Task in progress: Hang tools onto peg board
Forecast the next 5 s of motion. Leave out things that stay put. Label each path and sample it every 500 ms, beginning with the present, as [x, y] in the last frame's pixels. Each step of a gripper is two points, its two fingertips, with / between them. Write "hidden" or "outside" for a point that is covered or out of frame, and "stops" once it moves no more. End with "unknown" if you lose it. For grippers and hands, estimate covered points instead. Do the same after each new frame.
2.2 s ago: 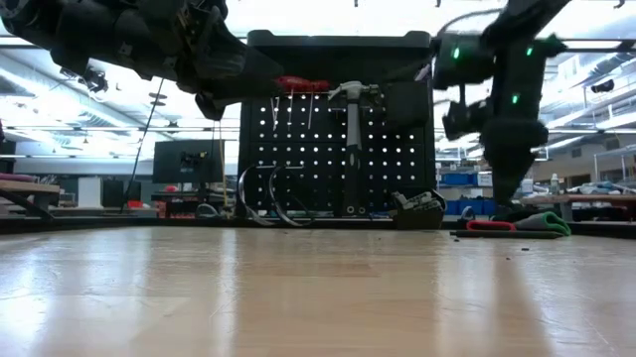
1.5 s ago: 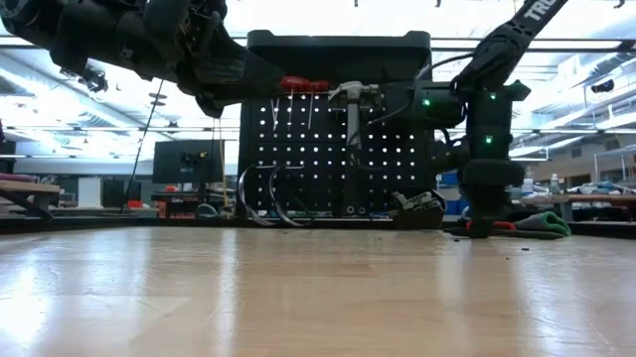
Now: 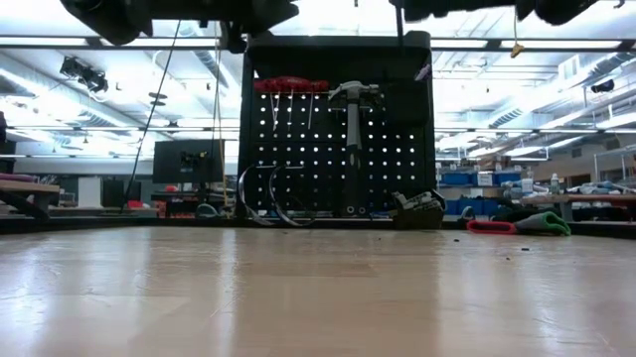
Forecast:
slim black tool: [399, 14] [402, 57] [402, 88] [402, 91] [402, 91] hidden hidden hidden hidden hidden hidden
robot's left gripper: [301, 7]/outside [302, 23]/[312, 10] [306, 21]/[315, 7] [315, 37]/[324, 28] [319, 45]/[329, 37] [315, 55]/[325, 49] [292, 43]/[300, 38] [262, 81]/[272, 81] [278, 111]/[288, 115] [288, 88]/[300, 91] [291, 93]/[302, 94]
robot's right gripper: outside [395, 54]/[399, 53] [398, 33]/[413, 33] [413, 5]/[420, 21] [389, 90]/[397, 106] [351, 106]/[362, 118] [347, 134]/[360, 144] [354, 135]/[368, 140] [351, 130]/[364, 136] stops

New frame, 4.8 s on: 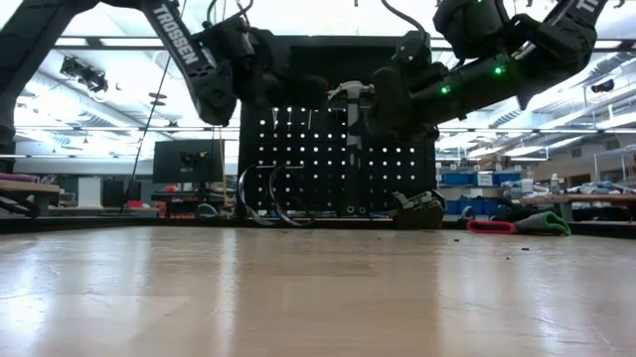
red T-handle hex key: hidden [291, 96] [291, 96] [291, 95] [290, 94] [291, 86] [280, 100] [249, 151] [238, 193] [226, 229] [225, 231]
robot's left gripper: [287, 88]/[298, 90] [288, 99]/[300, 99] [288, 103]/[299, 103] [288, 107]/[299, 108] [293, 109]/[294, 109] [294, 101]/[294, 101] [298, 98]/[298, 98] [242, 162]/[242, 162] [214, 209]/[214, 209] [217, 211]/[214, 215] [279, 139]/[288, 143]
robot's right gripper: [350, 131]/[363, 136] [350, 131]/[363, 136] [349, 126]/[362, 132] [349, 126]/[361, 132] [349, 127]/[362, 132] [351, 133]/[363, 137] [361, 133]/[373, 138] stops

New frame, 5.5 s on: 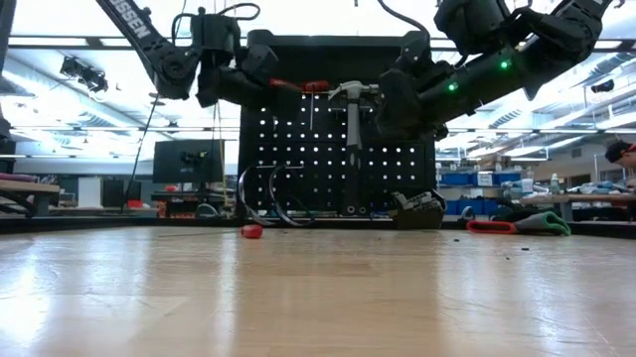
red T-handle hex key: [278, 99] [278, 99] [278, 99] [277, 97] [277, 93] [277, 85] [278, 75] [271, 85] [228, 163] [219, 207] [204, 236]
robot's left gripper: [283, 102]/[295, 106] [276, 105]/[289, 108] [277, 95]/[290, 98] [279, 99]/[286, 102] [285, 99]/[285, 99] [287, 93]/[287, 93] [292, 95]/[292, 95] [293, 98]/[293, 98] [227, 173]/[227, 173] [212, 217]/[212, 217] [230, 198]/[230, 201]

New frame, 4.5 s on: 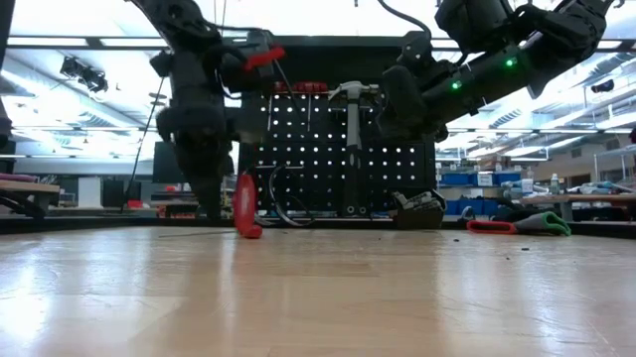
red T-handle hex key: [219, 207] [204, 236] stops
robot's left gripper: [212, 217]/[212, 217] [230, 198]/[230, 201] [256, 90]/[267, 93] [263, 98]/[275, 101] [262, 114]/[275, 115] [267, 121]/[280, 122] [272, 130]/[277, 131] [279, 129]/[279, 129] [270, 123]/[270, 123] [271, 122]/[271, 122] [268, 118]/[271, 118]

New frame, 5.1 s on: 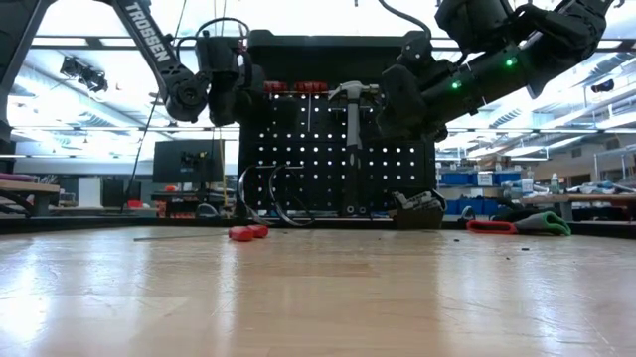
red T-handle hex key: [270, 99] [270, 99] [270, 99] [271, 99] [272, 97] [270, 96] [271, 92] [277, 92] [283, 107] [288, 154] [292, 202]
robot's left gripper: [269, 118]/[272, 118] [273, 117]/[273, 117] [265, 118]/[277, 118] [272, 121]/[281, 121] [275, 117]/[276, 117] [276, 115]/[276, 115] [269, 115]/[269, 115] [273, 110]/[273, 110] [271, 142]/[271, 142] [205, 214]/[205, 213] [266, 136]/[275, 139]

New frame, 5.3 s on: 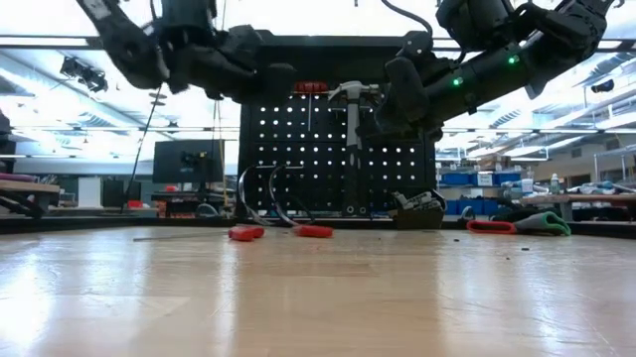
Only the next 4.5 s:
red T-handle hex key: [310, 100] [310, 100] [310, 100] [311, 96] [309, 92] [301, 85] [299, 78] [266, 154] [255, 205] [249, 226]
robot's left gripper: [275, 95]/[289, 96] [302, 114]/[317, 116] [303, 120]/[318, 120] [318, 119]/[320, 119] [315, 114]/[315, 114] [305, 108]/[305, 108] [294, 106]/[294, 106] [236, 176]/[236, 176] [204, 211]/[204, 211] [288, 131]/[295, 133]

